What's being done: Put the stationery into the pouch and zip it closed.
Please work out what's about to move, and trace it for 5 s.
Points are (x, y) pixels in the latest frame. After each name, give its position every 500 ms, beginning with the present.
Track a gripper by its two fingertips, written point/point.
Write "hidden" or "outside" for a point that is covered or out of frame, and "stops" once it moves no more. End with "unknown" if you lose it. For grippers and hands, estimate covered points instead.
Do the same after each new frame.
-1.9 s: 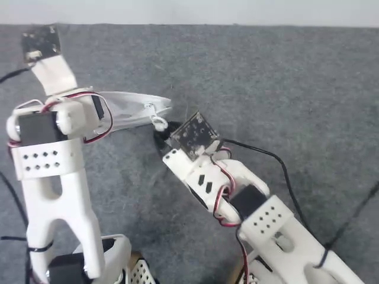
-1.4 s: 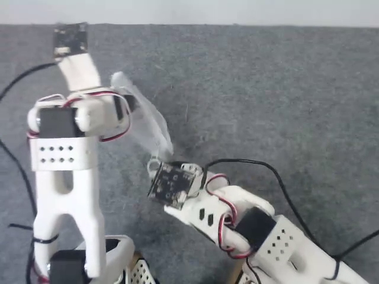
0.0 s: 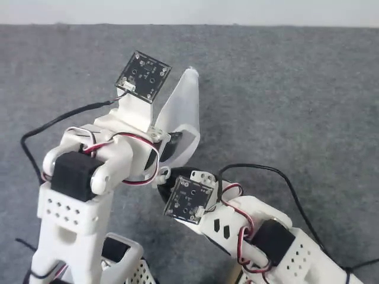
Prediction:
translucent white zipper pouch: (176, 123) (192, 122) (205, 121) (215, 119) (218, 119) (218, 120) (216, 115) (214, 109) (213, 106) stops
left gripper: (162, 119)/(182, 134) (156, 122)/(179, 138) (156, 125)/(181, 146) (161, 129)/(191, 162) (179, 128)/(205, 159) (196, 128)/(214, 156) (198, 126)/(210, 141) (197, 124)/(202, 128) stops
right gripper: (158, 176)/(163, 170) (172, 156)/(179, 151) (188, 142)/(195, 137) (206, 136)/(214, 132) (210, 135)/(219, 131) (211, 136)/(220, 131) (211, 136)/(220, 131) (219, 125)/(228, 121) (230, 110)/(238, 106) (238, 97)/(246, 94) (246, 87)/(254, 83)

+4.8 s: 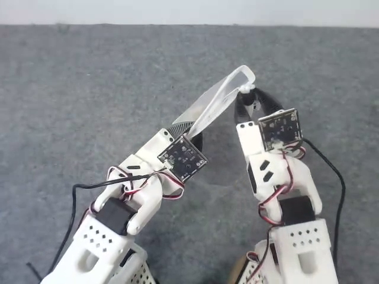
translucent white zipper pouch: (213, 105) (212, 104) (211, 103) (211, 104) (212, 110) (222, 139) (229, 157) stops
left gripper: (195, 122)/(200, 127) (195, 122)/(200, 126) (196, 122)/(201, 125) (196, 122)/(201, 126) (193, 124)/(202, 131) (187, 127)/(215, 150) (179, 126)/(211, 149) (160, 116)/(175, 123) (132, 107)/(137, 107) (120, 110)/(125, 111) (114, 125)/(118, 126)
right gripper: (242, 92)/(250, 88) (253, 79)/(261, 76) (258, 69)/(266, 65) (263, 71)/(274, 68) (274, 83)/(303, 79) (276, 87)/(306, 86) (277, 91)/(302, 90) (277, 101)/(290, 100) (274, 122)/(280, 123) (275, 141)/(280, 142) (285, 154)/(289, 154)

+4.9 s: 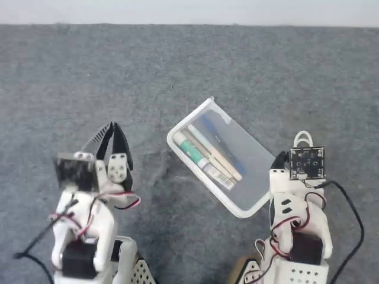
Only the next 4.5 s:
left gripper: (111, 122)/(116, 122) (122, 139)/(127, 139) (128, 151)/(132, 152) (119, 168)/(123, 169) (117, 172)/(121, 173) stops
right gripper: (283, 151)/(288, 151) (290, 165)/(296, 166) (298, 176)/(303, 177) (301, 184)/(305, 185) stops

